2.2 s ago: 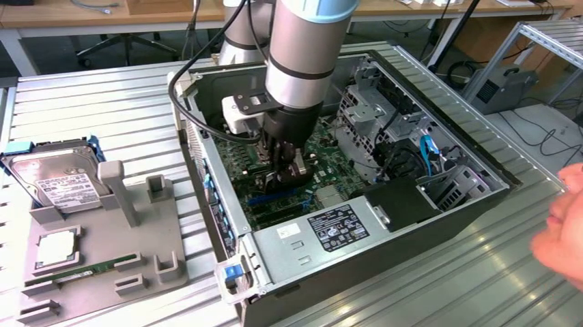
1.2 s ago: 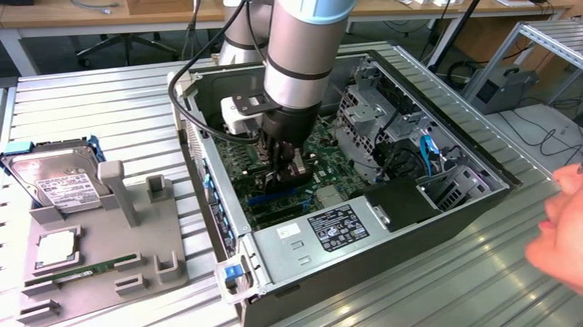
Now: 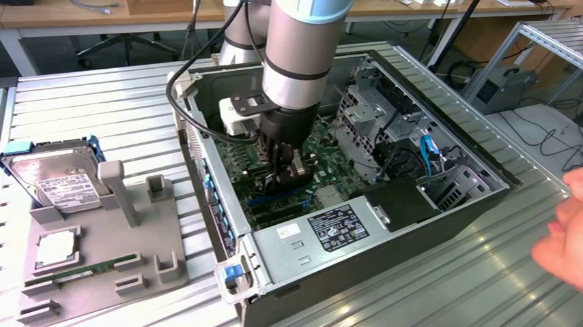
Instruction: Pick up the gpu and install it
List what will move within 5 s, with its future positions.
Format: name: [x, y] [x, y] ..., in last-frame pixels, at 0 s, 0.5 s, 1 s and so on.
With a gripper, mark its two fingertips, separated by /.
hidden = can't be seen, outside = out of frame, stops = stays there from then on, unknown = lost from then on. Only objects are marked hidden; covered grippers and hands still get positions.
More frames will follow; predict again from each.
gripper: [273, 177]/[277, 185] [273, 179]/[277, 186] [273, 179]/[277, 187] [273, 180]/[277, 188] [273, 181]/[277, 188] [272, 179]/[278, 189] [272, 177]/[279, 191] [272, 176]/[279, 189] [273, 168]/[280, 182] [275, 166]/[282, 178] [286, 169]/[287, 170]

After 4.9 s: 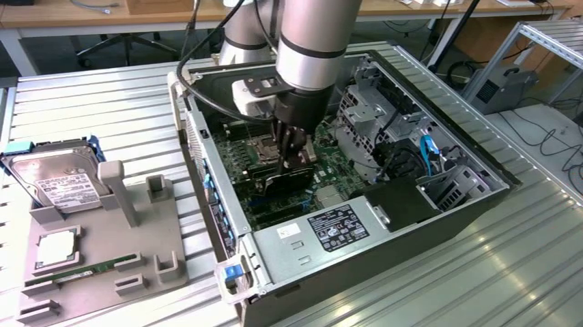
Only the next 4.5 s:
gripper: [284, 169]/[286, 172] [290, 169]/[290, 169] [290, 169]/[290, 169] [289, 169]/[289, 169] [280, 172]/[280, 172] [273, 174]/[273, 174] [269, 174]/[270, 174] stops

